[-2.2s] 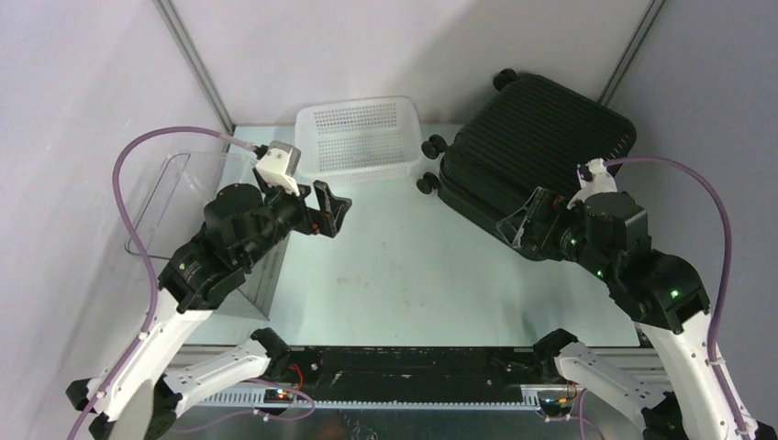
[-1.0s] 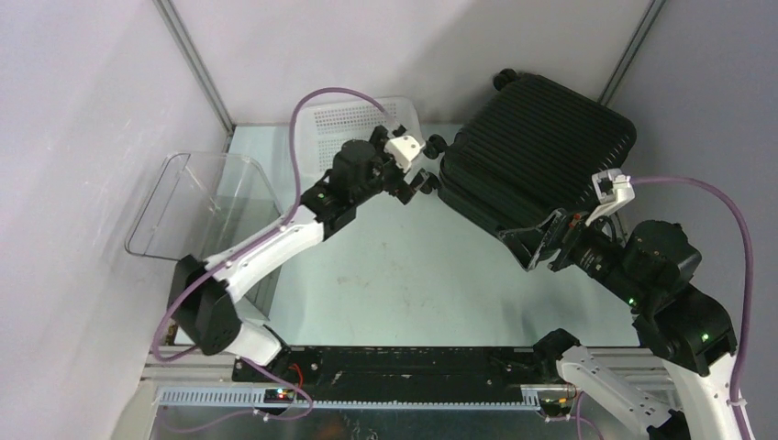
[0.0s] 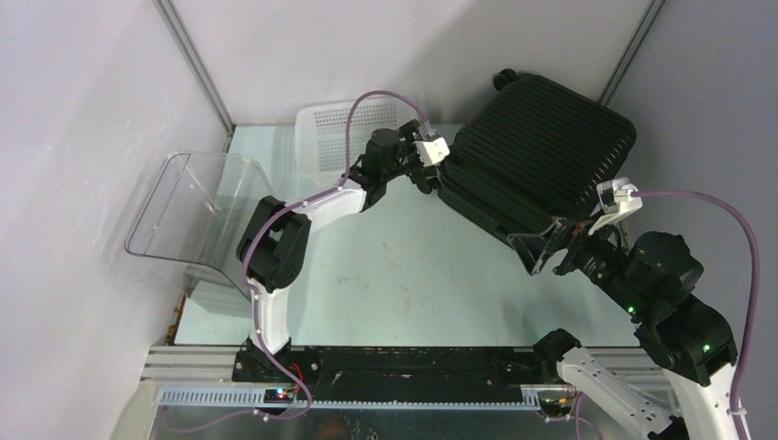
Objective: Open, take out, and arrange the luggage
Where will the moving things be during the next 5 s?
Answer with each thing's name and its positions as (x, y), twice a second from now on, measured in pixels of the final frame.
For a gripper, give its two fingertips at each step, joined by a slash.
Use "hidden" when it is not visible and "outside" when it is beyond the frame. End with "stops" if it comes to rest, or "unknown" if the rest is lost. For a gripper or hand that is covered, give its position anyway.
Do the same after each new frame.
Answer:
black ribbed suitcase: (535, 163) (535, 163) (536, 168) (534, 179) (530, 186) (534, 187) (536, 187) (539, 183) (545, 176) stops
left gripper: (441, 170)/(433, 190) (440, 168)/(434, 184) (446, 174)/(440, 191) (445, 200)/(438, 217) (444, 219)/(435, 239) (452, 223)/(440, 246) (453, 221)/(442, 246) (421, 220)/(432, 236) (410, 233)/(425, 243) (437, 221)/(448, 245) (459, 223)/(466, 245)
right gripper: (508, 236)/(532, 273) (507, 236)/(530, 272) (510, 243)/(526, 265) (526, 229)/(538, 249) (550, 213)/(567, 236) (562, 201)/(576, 227) (566, 211)/(585, 250) (567, 212)/(586, 245) (577, 202)/(595, 225) (557, 193)/(577, 214) (544, 190)/(566, 213)

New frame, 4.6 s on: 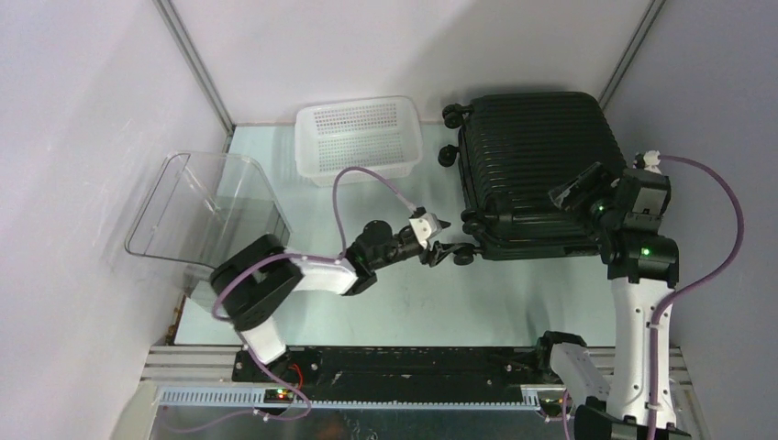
left gripper: (451, 224)/(461, 247) (462, 223)/(467, 244) (470, 222)/(472, 241) (473, 220)/(474, 234) (472, 220)/(473, 231) (471, 224)/(472, 233) (475, 235)/(476, 245) (468, 244)/(474, 259) (463, 249)/(473, 268) (470, 230)/(479, 253) (471, 223)/(479, 247)
right gripper: (550, 194)/(570, 215) (542, 188)/(564, 212) (537, 183)/(560, 210) (536, 182)/(559, 210) (523, 189)/(546, 214) (495, 198)/(517, 219) (479, 204)/(494, 228) (471, 209)/(486, 234) (469, 211)/(484, 237) (482, 204)/(499, 233) (487, 201)/(507, 233)

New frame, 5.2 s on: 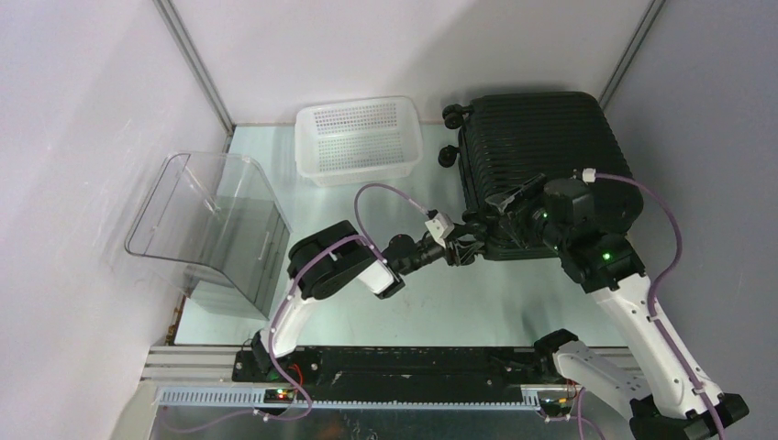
left gripper: (477, 226)/(481, 247) (478, 231)/(481, 246) (479, 235)/(480, 246) (481, 240)/(484, 250) (484, 246)/(490, 258) (487, 251)/(496, 266) (457, 254)/(471, 272) (421, 226)/(434, 236) (398, 220)/(410, 228) (392, 222)/(404, 230) (403, 214)/(420, 237)
right gripper: (486, 199)/(504, 232) (480, 206)/(497, 236) (473, 212)/(489, 239) (468, 214)/(484, 240) (465, 213)/(481, 240) (461, 212)/(478, 239) (486, 238)/(502, 262) (482, 253)/(495, 261) (482, 249)/(493, 247) (485, 247)/(495, 244) (496, 250)/(505, 248)

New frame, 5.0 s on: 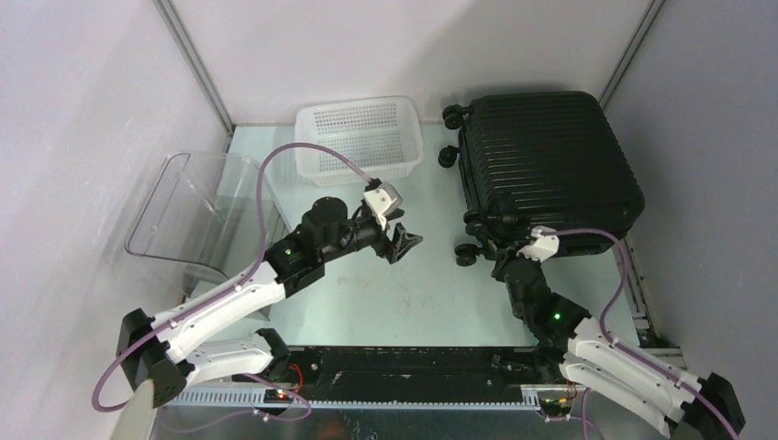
left gripper: (404, 213)/(422, 238) (434, 215)/(442, 240) (465, 216)/(462, 242) (474, 214)/(469, 236) (481, 212)/(475, 231) (480, 212)/(474, 230) (479, 211)/(473, 229) (478, 210)/(472, 229) (477, 212)/(473, 230) stops
right gripper: (497, 250)/(506, 248) (488, 253)/(497, 251) (478, 255)/(489, 254) (478, 254)/(489, 251) (479, 252)/(490, 247) (478, 247)/(488, 243) (475, 246)/(485, 242) (489, 251)/(497, 248) (481, 253)/(491, 249) (464, 247)/(475, 241) (466, 248)/(476, 243)

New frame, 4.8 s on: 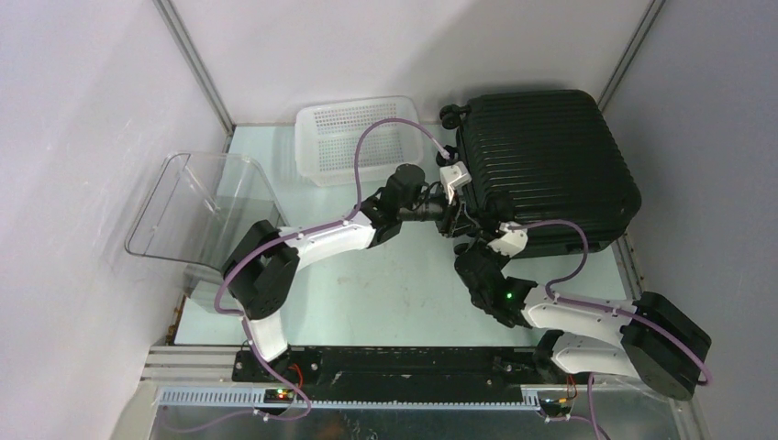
black ribbed suitcase: (543, 174) (543, 173) (542, 173) (538, 173) (535, 176) (534, 180) (537, 189) (541, 189) (539, 189) (533, 187) (530, 186)
left gripper: (479, 214)/(478, 231) (480, 214)/(479, 231) (479, 213)/(478, 231) (475, 213)/(473, 231) (471, 215)/(469, 234) (470, 220)/(468, 240) (467, 224)/(464, 245) (461, 212)/(457, 232) (442, 177)/(448, 203) (436, 178)/(444, 212) (398, 167)/(414, 205)
right gripper: (464, 248)/(475, 243) (468, 248)/(479, 243) (485, 251)/(495, 248) (504, 251)/(513, 249) (530, 247)/(539, 244) (556, 243)/(564, 240) (577, 247)/(586, 245) (583, 251)/(592, 249) (578, 254)/(586, 253) (564, 256)/(573, 255) (558, 258)/(566, 257)

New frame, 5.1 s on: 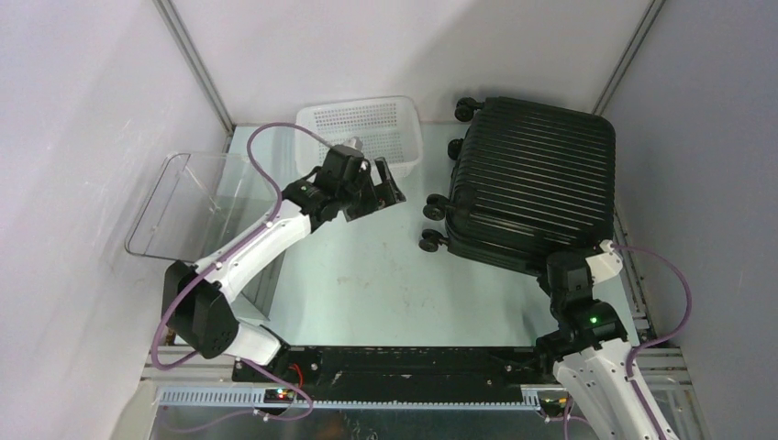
black ribbed suitcase: (530, 186) (529, 186) (529, 186) (528, 186) (528, 186) (527, 186) (524, 186) (522, 186) (508, 182) stops
left gripper: (383, 159)/(402, 199) (406, 169)/(405, 208) (430, 180)/(407, 216) (439, 180)/(422, 215) (446, 181)/(434, 212) (443, 190)/(435, 210) (440, 187)/(432, 206) (438, 184)/(429, 202) (417, 165)/(408, 179) stops
right gripper: (557, 259)/(565, 258) (555, 260)/(563, 259) (553, 261)/(562, 260) (547, 263)/(556, 261) (543, 265)/(552, 262) (545, 266)/(554, 263) (555, 270)/(564, 267) (573, 264)/(581, 263) (579, 262)/(592, 256) (546, 268)/(563, 254) (515, 270)/(528, 258)

